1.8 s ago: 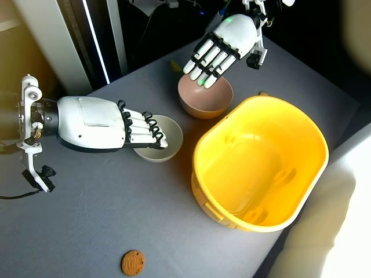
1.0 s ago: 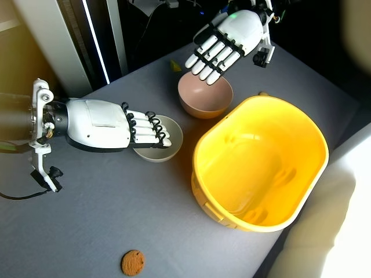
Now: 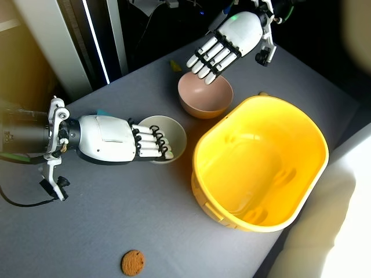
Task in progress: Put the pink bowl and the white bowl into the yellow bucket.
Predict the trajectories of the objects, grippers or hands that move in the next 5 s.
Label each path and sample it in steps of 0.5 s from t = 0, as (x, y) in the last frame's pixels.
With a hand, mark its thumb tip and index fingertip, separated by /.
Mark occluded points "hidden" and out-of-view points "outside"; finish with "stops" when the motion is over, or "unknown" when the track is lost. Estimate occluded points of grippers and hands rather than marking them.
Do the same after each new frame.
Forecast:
white bowl: (161, 140) (160, 143) (160, 145) (161, 144) (160, 144) (159, 144) (158, 144) (158, 144) (158, 144) (152, 145) (149, 145)
left robot hand: (133, 137)/(164, 134) (137, 140)/(172, 132) (139, 140)/(175, 132) (141, 138)/(176, 128) (137, 139)/(172, 128) (133, 140)/(167, 129) (132, 141)/(165, 131) (134, 142)/(167, 132) (134, 142)/(165, 134) (130, 142)/(148, 137) (129, 141)/(141, 138)
right robot hand: (209, 52)/(189, 65) (209, 58)/(188, 72) (211, 67)/(188, 82) (214, 72)/(189, 90) (214, 73)/(188, 92) (214, 74)/(188, 93) (214, 74)/(187, 93) (214, 74)/(188, 94) (214, 74)/(189, 95) (214, 74)/(196, 88) (213, 69)/(200, 81)

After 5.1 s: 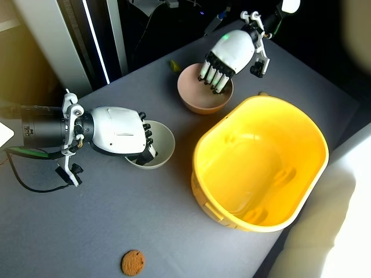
pink bowl: (205, 89) (206, 84) (207, 79) (216, 73) (229, 65) (243, 65) (260, 77) (273, 101) (281, 115) (287, 119) (272, 131)
white bowl: (150, 145) (153, 131) (156, 118) (165, 112) (177, 110) (192, 113) (211, 125) (227, 151) (229, 162) (234, 166) (238, 181)
left robot hand: (129, 141)/(141, 138) (128, 134)/(143, 127) (128, 126)/(145, 116) (136, 123)/(153, 110) (148, 122)/(164, 107) (163, 126)/(178, 108) (179, 138)/(194, 118) (188, 162)/(207, 145) (190, 169)/(212, 157) (199, 170)/(220, 160) (202, 166)/(240, 152)
right robot hand: (213, 68)/(200, 79) (217, 60)/(205, 69) (222, 52)/(209, 60) (231, 44)/(219, 51) (242, 36)/(232, 44) (255, 36)/(245, 44) (269, 47)/(257, 55) (281, 67)/(267, 76) (291, 78)/(276, 89) (295, 82)/(282, 92) (279, 79)/(282, 96)

